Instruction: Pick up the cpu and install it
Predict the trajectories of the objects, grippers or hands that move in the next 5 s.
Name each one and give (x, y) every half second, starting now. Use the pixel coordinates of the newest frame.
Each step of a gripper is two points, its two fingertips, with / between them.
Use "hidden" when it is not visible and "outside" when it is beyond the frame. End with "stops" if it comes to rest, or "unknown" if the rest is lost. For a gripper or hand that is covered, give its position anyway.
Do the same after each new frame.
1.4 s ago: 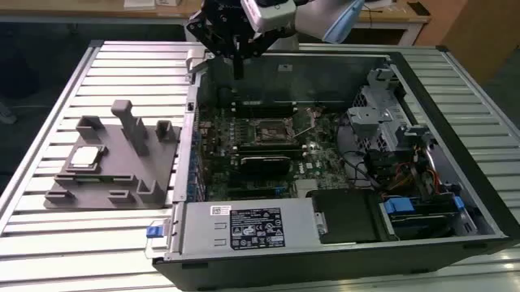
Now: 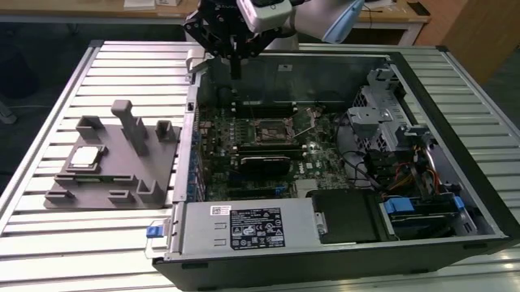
gripper: (238, 81)/(237, 81) (234, 82)/(234, 81) (231, 82)/(231, 81) (227, 82)/(227, 82) (223, 82)/(223, 82) (220, 82)/(220, 82) (217, 82)/(216, 82) (213, 82)/(213, 82) (210, 82)/(210, 82) (208, 82)/(208, 82) (206, 82)/(206, 82)

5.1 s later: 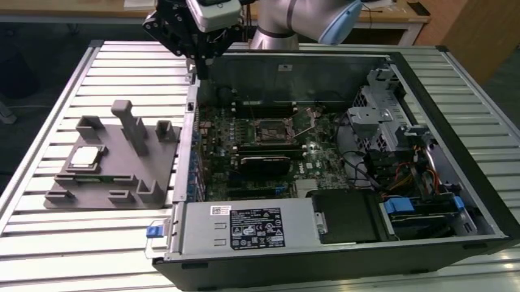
gripper: (206, 82)/(205, 82) (202, 82)/(202, 82) (199, 82)/(199, 82) (196, 82)/(195, 82) (192, 82)/(192, 82) (189, 82)/(189, 82) (186, 82)/(185, 82) (180, 82)/(180, 82) (175, 82)/(175, 82) (171, 82)/(170, 82) (167, 82)/(167, 82)

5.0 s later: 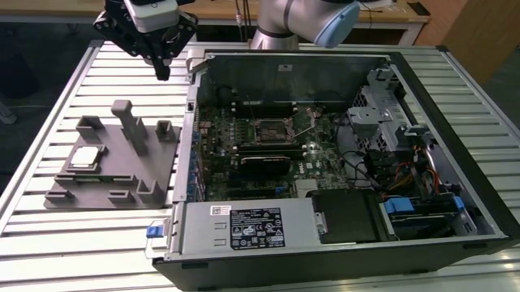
gripper: (167, 82)/(167, 82) (163, 82)/(163, 82) (160, 82)/(159, 82) (156, 82)/(156, 82) (152, 82)/(152, 82) (149, 82)/(148, 82) (146, 83)/(145, 83) (143, 84)/(142, 84) (139, 84)/(139, 84) (136, 85)/(136, 85) (133, 86)/(132, 86)

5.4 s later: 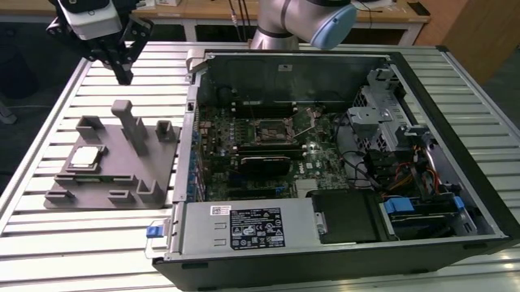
gripper: (130, 86)/(130, 86) (128, 87)/(127, 87) (125, 88)/(125, 88) (122, 90)/(122, 90) (119, 91)/(119, 91) (117, 92)/(117, 92) (115, 92)/(115, 92) (113, 93)/(113, 93) (111, 94)/(111, 94) (109, 95)/(109, 95) (107, 96)/(106, 96)

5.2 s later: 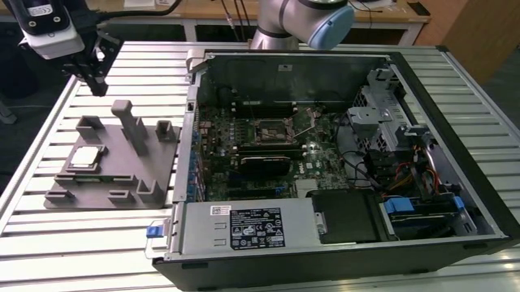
gripper: (106, 97)/(106, 97) (104, 98)/(104, 98) (103, 100)/(102, 100) (101, 101)/(101, 101) (100, 103)/(99, 103) (98, 105)/(97, 105) (96, 107)/(96, 107) (94, 109)/(94, 109) (93, 111)/(92, 111) (91, 112)/(91, 112) (90, 114)/(89, 114)

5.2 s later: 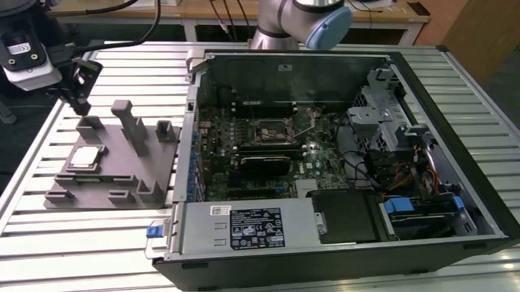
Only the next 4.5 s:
gripper: (89, 115)/(89, 115) (87, 117)/(86, 117) (84, 120)/(84, 120) (83, 121)/(83, 121) (83, 121)/(83, 121) (83, 121)/(83, 121) (82, 123)/(82, 123) (80, 125)/(80, 125) stops

